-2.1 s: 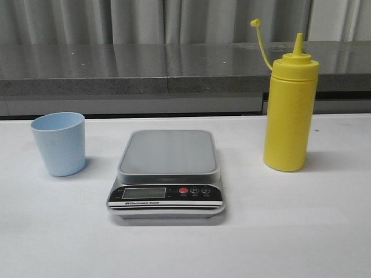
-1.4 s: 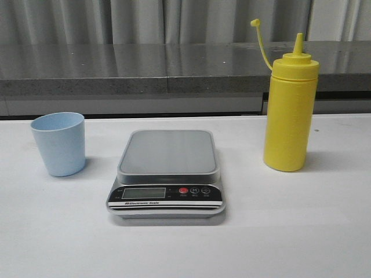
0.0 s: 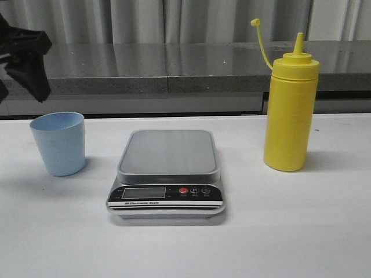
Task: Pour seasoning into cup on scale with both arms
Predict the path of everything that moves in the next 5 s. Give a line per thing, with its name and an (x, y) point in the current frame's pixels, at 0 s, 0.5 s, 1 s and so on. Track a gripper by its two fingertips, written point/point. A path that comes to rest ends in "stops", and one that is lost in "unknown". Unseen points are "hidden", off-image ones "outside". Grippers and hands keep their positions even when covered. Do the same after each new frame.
light blue cup: (60, 144) (60, 144) (61, 138) (109, 100) (155, 100) (166, 119) stops
robot's left gripper: outside/(22, 102) (16, 140)/(47, 138) (33, 143)/(36, 143) (65, 76)/(67, 76) (144, 97)/(146, 97) (139, 105)/(154, 106) (115, 31)/(126, 30) outside outside stops
robot's right gripper: outside outside outside outside outside outside outside outside outside outside (366, 89)/outside

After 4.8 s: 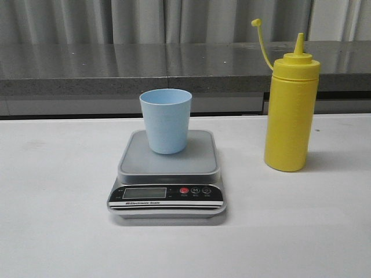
yellow squeeze bottle: (290, 110) (290, 110) (290, 110) (288, 109) (288, 107) (277, 92) (264, 69) (265, 56) (254, 50) (242, 43) (253, 45)
robot's right gripper: outside (330, 102)/outside (294, 105)/(334, 105) (270, 101)/(306, 101) (269, 98)/(296, 99) (264, 76)/(292, 66) (242, 79)/(256, 54) (251, 66)/(257, 35) (234, 57)/(229, 24) (232, 57)/(221, 25) (229, 64)/(210, 37)

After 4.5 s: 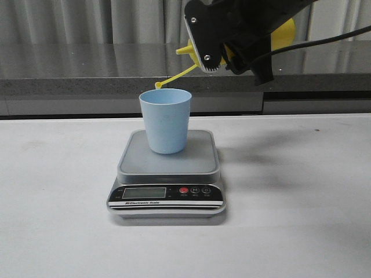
yellow squeeze bottle: (242, 43) (253, 45) (263, 48) (274, 50) (277, 65) (279, 92) (275, 106) stops
robot's right gripper: (232, 57)/(221, 25) (229, 64)/(210, 37) (230, 68)/(215, 39) (258, 58)/(267, 28) (258, 57)/(283, 44) (262, 84)/(290, 77) (257, 98)/(283, 94) (254, 101)/(288, 96) (281, 83)/(321, 78) outside outside

